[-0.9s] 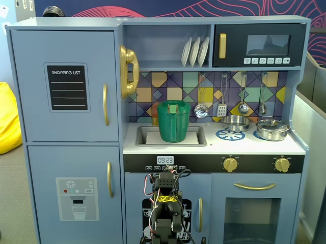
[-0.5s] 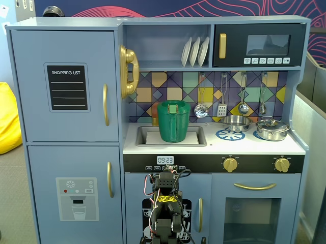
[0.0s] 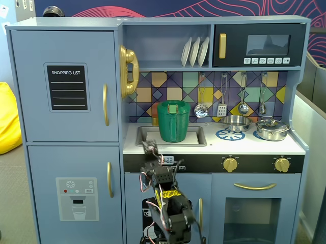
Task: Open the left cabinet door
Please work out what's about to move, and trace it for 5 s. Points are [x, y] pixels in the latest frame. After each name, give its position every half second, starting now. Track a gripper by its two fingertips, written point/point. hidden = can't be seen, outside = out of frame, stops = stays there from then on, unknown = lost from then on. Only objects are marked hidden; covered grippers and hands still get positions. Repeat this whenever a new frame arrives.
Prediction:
blue cabinet door with shopping list: [67, 86] [67, 86] [67, 86] [67, 86] [65, 89] [63, 91] [62, 91] [59, 92] [55, 94] [52, 95] [49, 96]
gripper: [151, 177]/[151, 177] [120, 129]/[114, 132] [111, 110]/[100, 113] [107, 109]/[96, 112] [80, 114]/[74, 118] [87, 116]/[83, 120] [117, 114]/[113, 117] [112, 120]/[110, 121] [83, 127]/[82, 128] [134, 136]/[134, 136] [169, 203]/[169, 203]

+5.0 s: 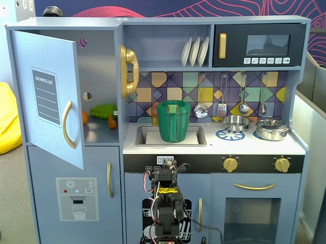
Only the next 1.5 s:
gripper: [169, 203]/[169, 203] [171, 218]/[171, 218] [172, 218]/[172, 218] unknown

